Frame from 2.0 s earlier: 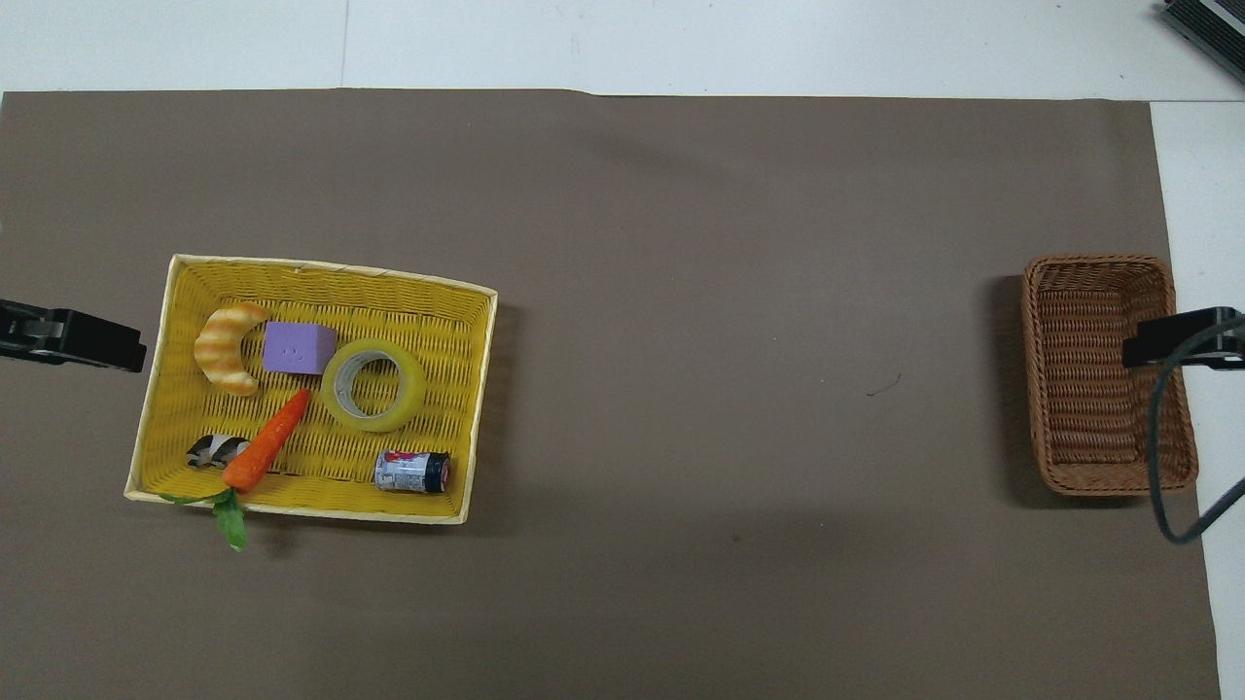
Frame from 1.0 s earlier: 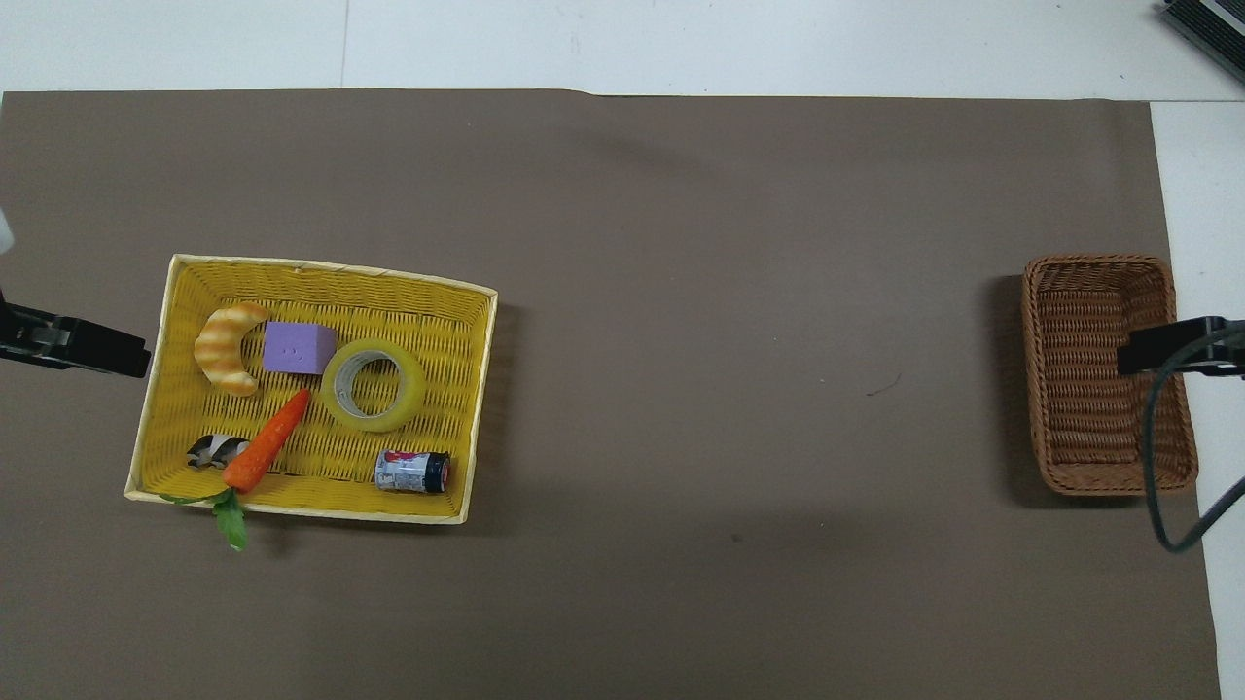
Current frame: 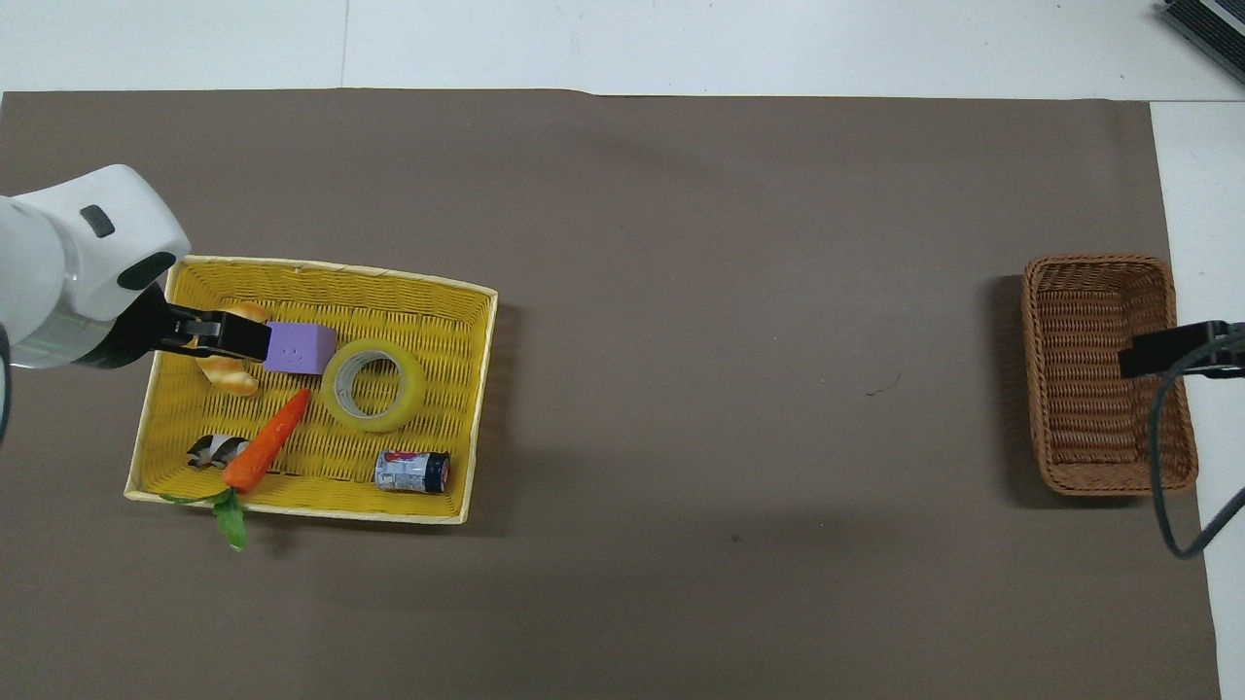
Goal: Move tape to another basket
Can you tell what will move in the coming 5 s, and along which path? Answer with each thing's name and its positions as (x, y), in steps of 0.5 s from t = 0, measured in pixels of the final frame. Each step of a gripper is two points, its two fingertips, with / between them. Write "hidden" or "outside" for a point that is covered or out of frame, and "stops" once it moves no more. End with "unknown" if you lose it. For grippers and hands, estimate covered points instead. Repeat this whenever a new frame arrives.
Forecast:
yellow tape roll: (373, 385) (373, 385) (373, 385) (376, 384) (387, 374) (376, 344) (390, 343) (477, 356) (604, 382) (714, 412) (760, 418)
robot's left gripper: (254, 347)/(151, 337) (301, 348)/(211, 344) (369, 365)/(292, 382) (389, 381)/(329, 407) (367, 388)/(352, 394) (345, 354)/(327, 361) (321, 350)/(301, 357) (452, 379)/(432, 385) (589, 404)/(570, 409) (684, 421)/(662, 425) (729, 425)/(707, 428)
robot's right gripper: outside/(1130, 363) outside/(1130, 363) outside/(1132, 364) outside/(1132, 364) outside/(1134, 368) (1221, 369)/(1110, 369) (1038, 368)/(942, 368) (848, 350)/(767, 320) (778, 344)/(711, 304) (793, 359)/(729, 330) (828, 367)/(772, 342)

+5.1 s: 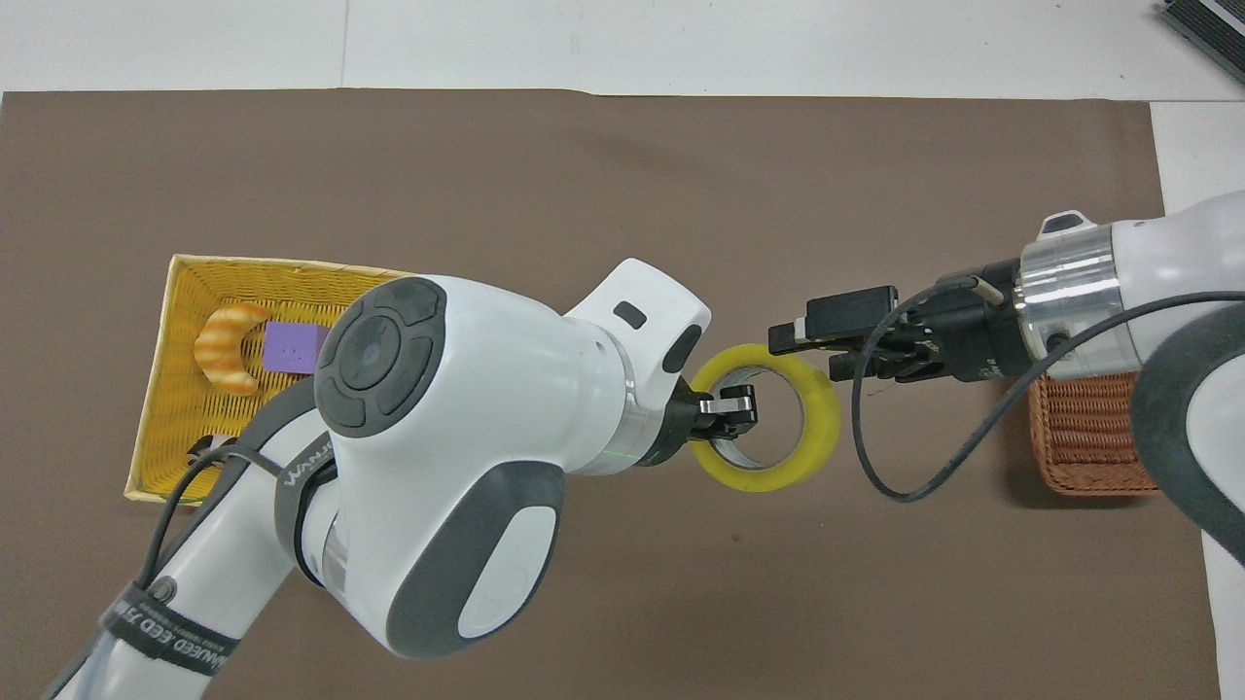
yellow tape roll: (765, 418) (763, 412) (759, 419) (781, 409) (873, 374) (1017, 365) (1092, 363) (1111, 374) (1109, 393) (1113, 379) (1124, 387)
robot's left gripper: (729, 422)/(708, 426) (729, 418)/(707, 421) (727, 426)/(707, 430) (733, 399)/(685, 411) (649, 333)/(566, 368) (467, 281)/(384, 307) (271, 273)/(176, 280) (163, 308)/(51, 309) (138, 337)/(22, 335) (135, 339)/(18, 335) (120, 338)/(3, 336)
robot's right gripper: (829, 367)/(773, 343) (829, 386)/(773, 365) (809, 390)/(772, 380) (821, 400)/(783, 388) (921, 393)/(891, 383) (1089, 389)/(1063, 384) (1145, 376)/(1126, 376) (1161, 383)/(1143, 387) (1151, 399)/(1137, 405) (1175, 386)/(1148, 395) (1230, 308)/(1185, 323)

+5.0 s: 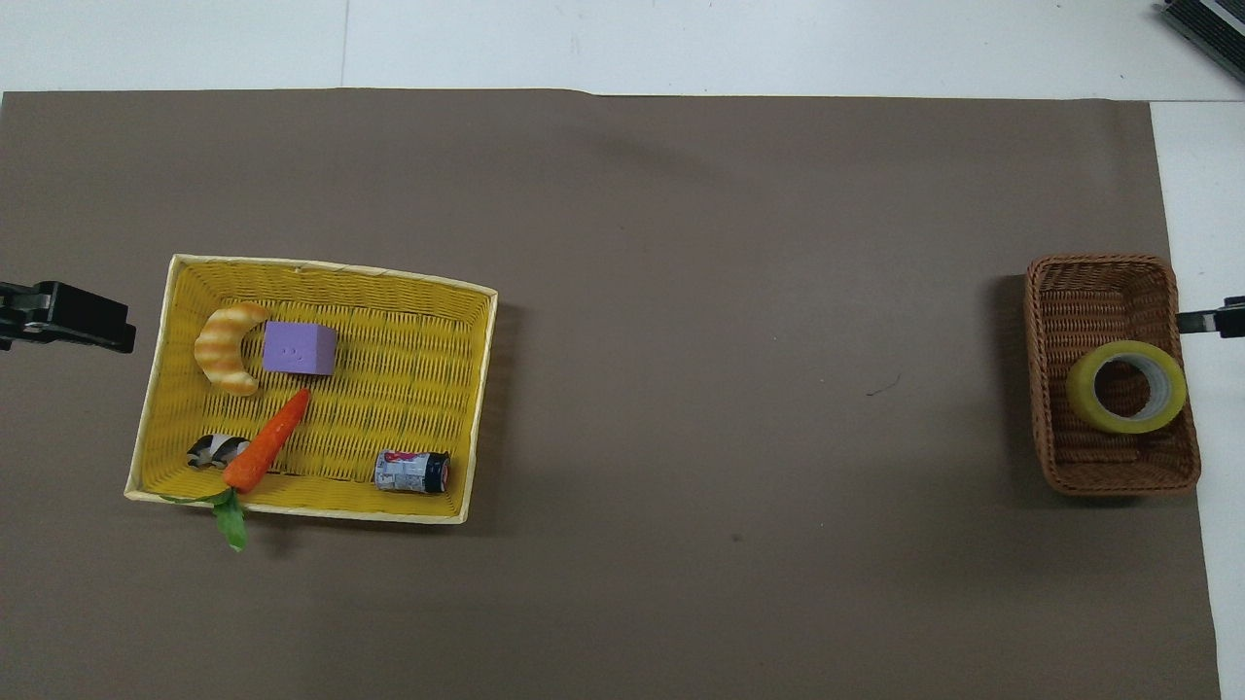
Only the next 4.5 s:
robot's right gripper: (1230, 308)/(1185, 323) (1242, 255)/(1168, 264) (1178, 246)/(1085, 242) (1108, 265)/(1011, 255) (1172, 321)/(1057, 312) outside/(1126, 350) (1202, 398)/(1082, 389) (1205, 398)/(1084, 389) (1239, 395)/(1118, 390) outside/(1132, 393)

